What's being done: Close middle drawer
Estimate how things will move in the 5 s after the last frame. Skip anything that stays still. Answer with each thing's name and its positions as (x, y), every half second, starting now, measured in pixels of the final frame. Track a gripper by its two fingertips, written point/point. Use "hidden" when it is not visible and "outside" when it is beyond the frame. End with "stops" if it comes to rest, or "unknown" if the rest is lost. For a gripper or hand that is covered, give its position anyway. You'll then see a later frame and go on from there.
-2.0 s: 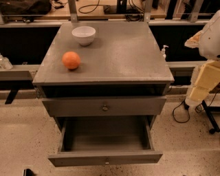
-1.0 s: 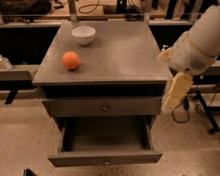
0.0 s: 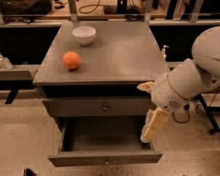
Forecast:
robot gripper: (137, 87)/(144, 141) (143, 102)/(149, 153) (148, 118)/(154, 165) (145, 121)/(152, 168) (139, 134)/(148, 175) (136, 150)/(139, 174) (133, 164)/(134, 168) (133, 165)/(134, 170) (132, 166)/(132, 170) (130, 165)/(130, 169) (126, 164)/(126, 167)

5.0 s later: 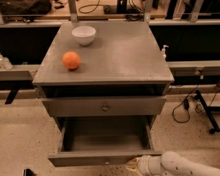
gray drawer with brass knob: (106, 141) (106, 138) (106, 136) (106, 134) (106, 131) (106, 131) (106, 129) (106, 128) (106, 127) (106, 126) (106, 125)
robot gripper: (126, 164)/(126, 167) (126, 159)/(126, 162) (126, 155)/(125, 158) (125, 151)/(125, 154) (124, 147)/(124, 150) (121, 146)/(121, 148) (118, 144)/(118, 147) (118, 144)/(117, 146) (117, 142)/(116, 144) (115, 141)/(114, 143) (114, 140)/(114, 143)

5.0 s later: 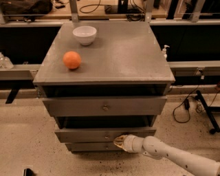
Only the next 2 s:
robot gripper: (114, 140)/(114, 143) (114, 139)/(114, 141) (114, 138)/(114, 140) (113, 137)/(113, 139) (113, 136)/(112, 139)

